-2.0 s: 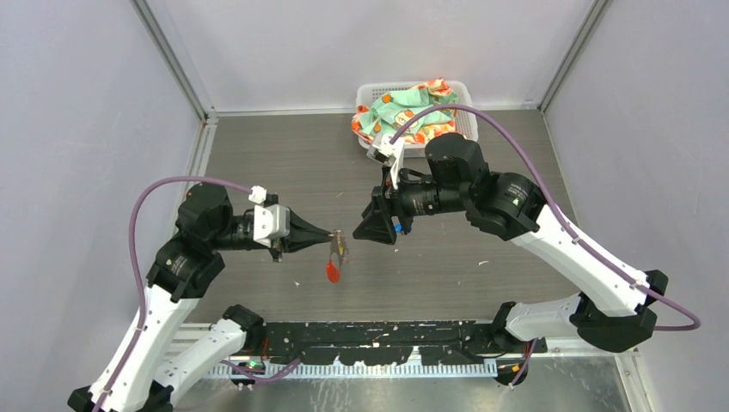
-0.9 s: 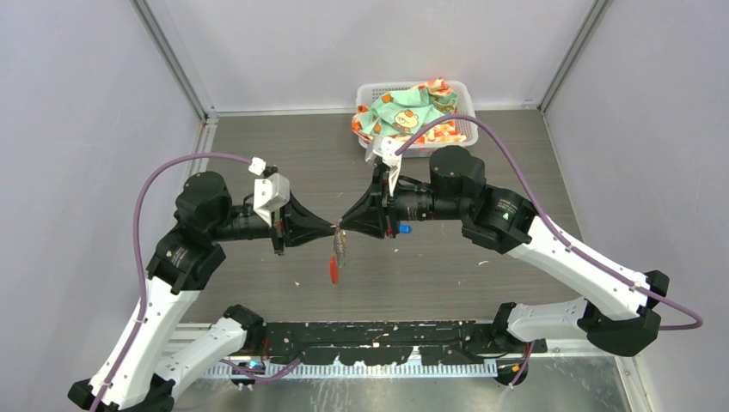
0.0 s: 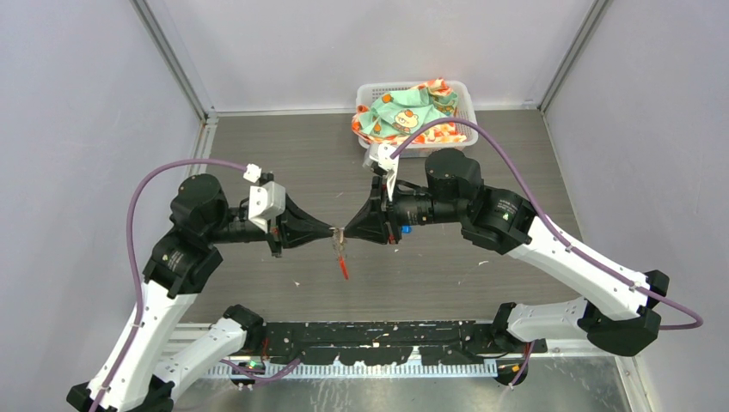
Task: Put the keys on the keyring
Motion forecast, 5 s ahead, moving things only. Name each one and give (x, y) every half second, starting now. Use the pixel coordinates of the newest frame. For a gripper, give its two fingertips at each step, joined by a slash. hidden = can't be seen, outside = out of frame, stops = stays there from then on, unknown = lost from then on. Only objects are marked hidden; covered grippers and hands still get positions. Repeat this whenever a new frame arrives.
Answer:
metal keyring holder with red handle: (341, 252) (336, 253) (338, 258) (339, 261) (338, 262) (352, 274) (351, 276) (348, 271) (346, 269) (346, 272) (355, 253)
key with yellow tag: (342, 238) (340, 239) (339, 244) (339, 246) (340, 246) (350, 258) (354, 262) (358, 258) (355, 255) (356, 257) (360, 249)
robot's left gripper: (333, 230)/(333, 230) (332, 229)/(332, 230) (334, 231)/(333, 232) (334, 229)/(334, 230) (334, 229)/(334, 230) (329, 231)/(329, 249) (336, 232)/(334, 244) (342, 242)/(340, 251) (343, 242)/(342, 248) (345, 247)/(345, 248) (352, 234)/(352, 235)
robot's right gripper: (345, 231)/(345, 228) (351, 239)/(353, 228) (344, 234)/(345, 214) (336, 231)/(336, 226) (334, 231)/(334, 231) (347, 246)/(347, 246) (351, 250)/(351, 250) (348, 244)/(348, 244) (346, 244)/(346, 244) (347, 246)/(347, 246) (371, 249)/(373, 225)

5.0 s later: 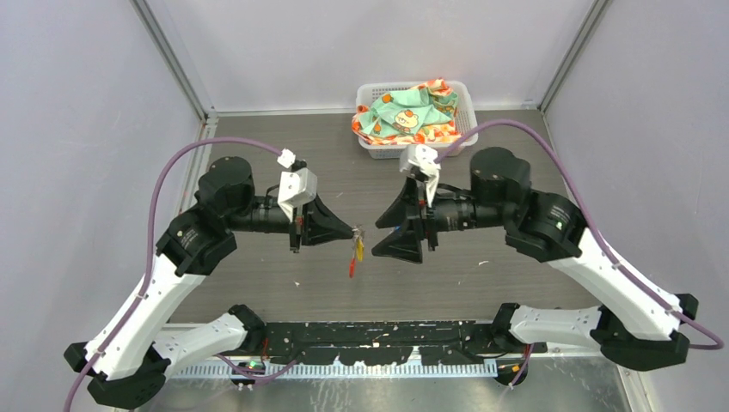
metal keyring holder with red handle: (355, 252) (367, 255) (365, 265) (357, 259) (355, 253) (364, 245) (356, 238) (361, 240) (364, 234) (361, 234) (361, 215)
key with yellow tag: (360, 248) (372, 244) (369, 248) (363, 250) (364, 252) (368, 237) (367, 227) (366, 231) (367, 222) (366, 215) (366, 200)
robot's left gripper: (353, 233)/(353, 234) (359, 231)/(359, 231) (356, 231)/(355, 234) (358, 232)/(358, 234) (359, 236)/(359, 236) (360, 225)/(360, 225) (360, 221)/(360, 221) (359, 219)/(359, 220) (357, 210)/(357, 210) (357, 206)/(357, 207) (357, 188)/(357, 189)
robot's right gripper: (372, 249)/(374, 224) (357, 232)/(358, 225) (357, 230)/(357, 230) (356, 233)/(356, 233) (352, 242)/(355, 233) (374, 245)/(389, 211) (364, 237)/(370, 225) (377, 243)/(387, 224) (372, 268)/(393, 245) (375, 256)/(390, 244) (358, 247)/(378, 216)

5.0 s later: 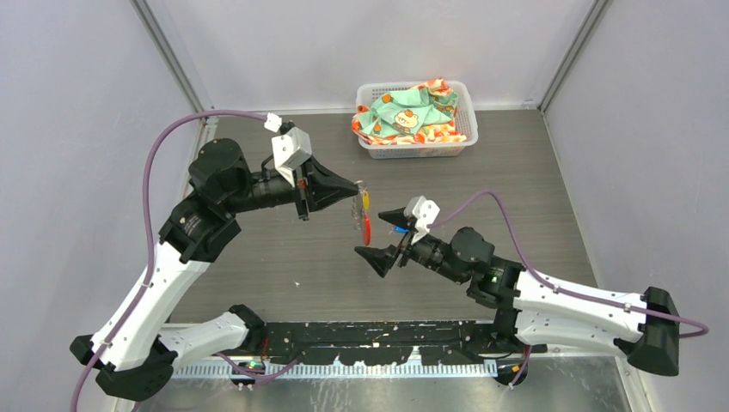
metal keyring holder with red handle: (361, 214) (360, 205) (366, 203) (417, 161) (368, 172) (351, 186) (354, 200) (355, 213) (355, 233) (361, 248) (364, 254)
key with yellow tag: (366, 199) (365, 194) (371, 189) (456, 138) hidden hidden hidden hidden (366, 266) (354, 274) (358, 278)
robot's left gripper: (356, 187)/(357, 188) (355, 183)/(355, 183) (351, 185)/(351, 186) (329, 185)/(339, 234) (327, 189)/(331, 221) (331, 194)/(332, 224) (337, 202)/(338, 221) (341, 214)/(341, 215) (339, 227)/(339, 229) (346, 247)/(346, 249) (346, 252)/(346, 253)
robot's right gripper: (356, 247)/(377, 215) (331, 240)/(362, 207) (368, 210)/(369, 210) (418, 170)/(419, 170) (367, 171)/(368, 172) (357, 188)/(357, 189) (361, 201)/(361, 202) (359, 204)/(360, 205) (382, 190)/(397, 185) (371, 248)/(372, 213) (354, 234)/(354, 226)

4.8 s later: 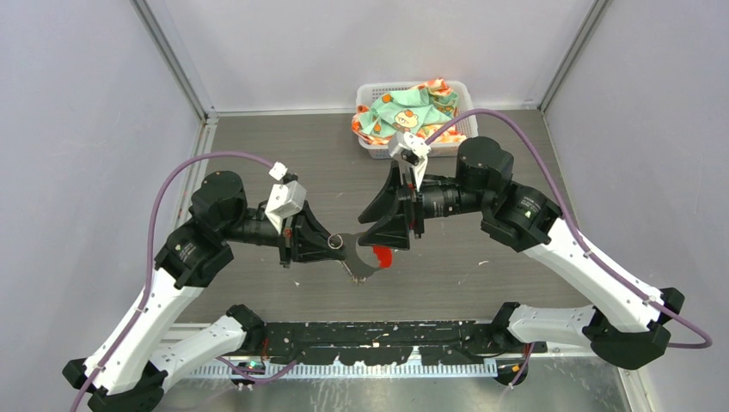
metal keyring holder with red handle: (363, 254) (364, 254) (364, 254) (364, 252) (359, 250) (357, 249) (357, 249) (358, 251) (372, 264) (384, 274) (381, 273)
key with yellow tag: (357, 279) (360, 278) (375, 291) (377, 290) (373, 292) (371, 293) (369, 293) (371, 295) (382, 292) (395, 295) (396, 297)
robot's left gripper: (346, 251)/(346, 253) (346, 251)/(346, 252) (342, 222)/(342, 263) (321, 197)/(331, 238) (328, 202)/(334, 231) (329, 212)/(331, 223) (325, 220)/(327, 231) (326, 221)/(328, 229) (335, 221)/(338, 258) (358, 242)/(354, 264) (357, 251)/(351, 270)
robot's right gripper: (359, 240)/(358, 220) (353, 240)/(353, 226) (356, 231)/(356, 230) (356, 227)/(356, 226) (349, 224)/(350, 224) (347, 226)/(347, 226) (347, 226)/(348, 225) (347, 229)/(347, 228) (367, 250)/(367, 250) (375, 261)/(375, 261) (372, 260)/(372, 259)

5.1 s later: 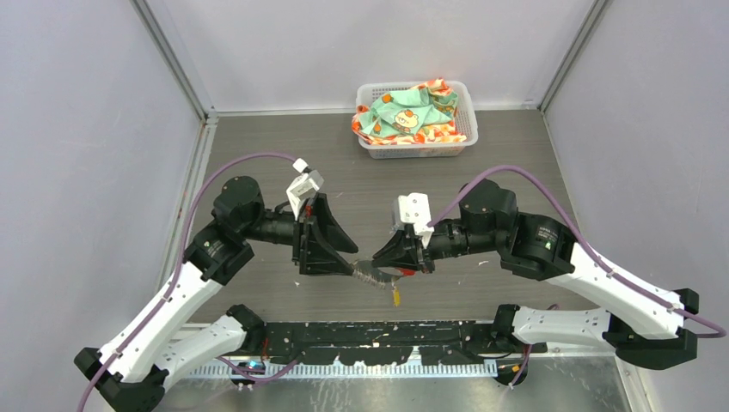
metal keyring holder with red handle: (380, 272) (382, 266) (382, 265) (381, 264) (372, 259) (355, 262) (355, 271) (344, 277) (348, 277) (347, 282) (354, 281)
key with yellow tag: (395, 296) (394, 291) (391, 283) (388, 279) (381, 270) (364, 269) (361, 288) (331, 295) (358, 285) (346, 291) (346, 300)
robot's left gripper: (357, 250)/(353, 268) (356, 253)/(353, 264) (354, 251)/(352, 257) (354, 252)/(353, 253) (351, 245)/(351, 245) (346, 242)/(346, 242) (337, 250)/(337, 251) (338, 253)/(338, 253) (338, 252)/(338, 253) (340, 242)/(340, 256) (340, 231)/(340, 266)
robot's right gripper: (373, 260)/(373, 259) (371, 254)/(371, 253) (374, 250)/(374, 249) (373, 250)/(373, 249) (371, 249)/(371, 246) (364, 253)/(367, 234) (347, 250)/(350, 236) (340, 259)/(342, 242) (337, 260)/(338, 251) (338, 257)/(338, 257) (350, 255)/(350, 255)

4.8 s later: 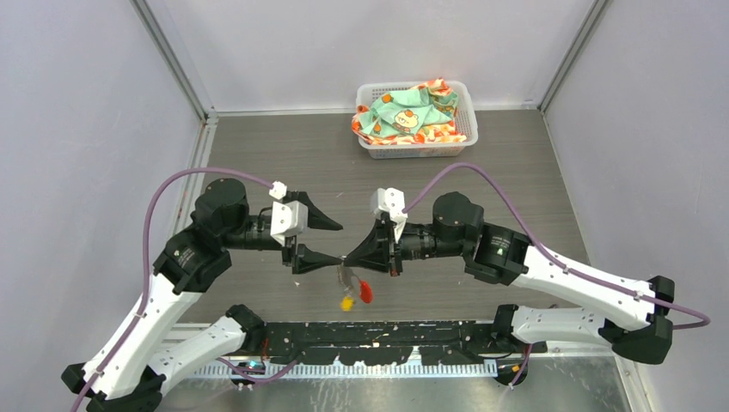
metal keyring holder with red handle: (354, 282) (354, 279) (369, 272) (363, 275) (357, 277) (353, 281) (350, 286) (353, 276) (354, 253) hidden hidden
key with yellow tag: (347, 303) (344, 295) (357, 276) (359, 274) (350, 280) (342, 289) (341, 298) (350, 288) (343, 268) (349, 267) (358, 266)
robot's left gripper: (342, 230)/(342, 260) (338, 236)/(336, 280) (343, 249)/(342, 266) (347, 253)/(345, 266) (343, 256)/(341, 270) (341, 262)/(341, 265) (341, 262)/(340, 263) (343, 262)/(343, 263) (344, 237)/(344, 237) (341, 225)/(341, 226) (339, 222)/(339, 223)
robot's right gripper: (345, 258)/(345, 258) (356, 257)/(356, 257) (360, 258)/(360, 258) (350, 259)/(350, 259) (347, 259)/(347, 259) (343, 259)/(343, 259) (349, 266)/(351, 244) (360, 267)/(362, 242) (355, 270)/(360, 246) (356, 251)/(356, 250) (360, 247)/(361, 246)

